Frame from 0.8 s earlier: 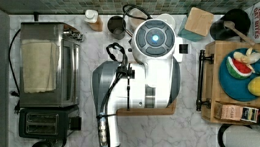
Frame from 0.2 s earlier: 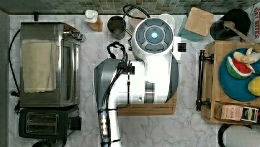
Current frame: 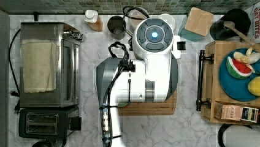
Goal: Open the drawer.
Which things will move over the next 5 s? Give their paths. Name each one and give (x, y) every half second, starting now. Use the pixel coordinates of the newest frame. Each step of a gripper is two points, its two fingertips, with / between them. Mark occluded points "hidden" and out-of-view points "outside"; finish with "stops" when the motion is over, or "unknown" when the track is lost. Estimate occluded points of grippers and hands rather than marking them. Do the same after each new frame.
gripper: (154, 64)/(138, 48) (166, 56)/(146, 49) (193, 61)/(174, 54) (218, 69)/(199, 60) (221, 73)/(202, 67) (216, 74)/(197, 68) (208, 77)/(190, 72) (205, 80)/(188, 75) (203, 80)/(187, 75) (203, 79)/(187, 77) (198, 79)/(183, 72)

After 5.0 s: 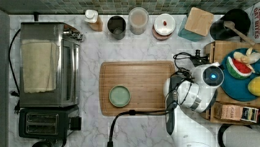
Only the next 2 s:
wooden drawer with black handle: (225, 81) (202, 80) (188, 79) stops
gripper: (198, 79)/(183, 72) (173, 74)/(158, 68) (160, 74)/(145, 68) stops

